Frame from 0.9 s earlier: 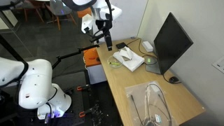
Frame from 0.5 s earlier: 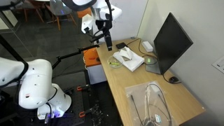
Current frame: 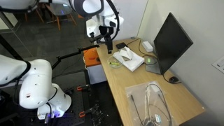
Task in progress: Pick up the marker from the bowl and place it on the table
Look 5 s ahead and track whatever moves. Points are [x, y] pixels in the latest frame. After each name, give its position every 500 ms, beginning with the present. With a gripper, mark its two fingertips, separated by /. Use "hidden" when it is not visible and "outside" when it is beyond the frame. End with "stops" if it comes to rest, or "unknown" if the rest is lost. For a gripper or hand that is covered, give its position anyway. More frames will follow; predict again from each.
yellow-green marker: [114, 63] [114, 63] [114, 63] [114, 63] [114, 63] [114, 63] [114, 63] [114, 63] [114, 63] [116, 63] [119, 64]
gripper: [110, 53]/[108, 45] [109, 58]/[106, 51] [110, 61]/[106, 55] [114, 63]/[109, 58] [115, 62]/[110, 57] [115, 62]/[110, 57] [116, 65]/[112, 60] [116, 65]/[112, 61] [114, 64]/[113, 62] [113, 62]/[113, 61] [116, 62]/[115, 61]

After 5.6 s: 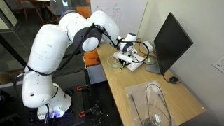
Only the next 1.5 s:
yellow-green marker: [123, 66] [121, 69] [119, 73] [117, 76]
gripper: [124, 67]/[123, 67] [122, 74]/[120, 73] [122, 74]/[120, 73] [125, 73]/[118, 71]

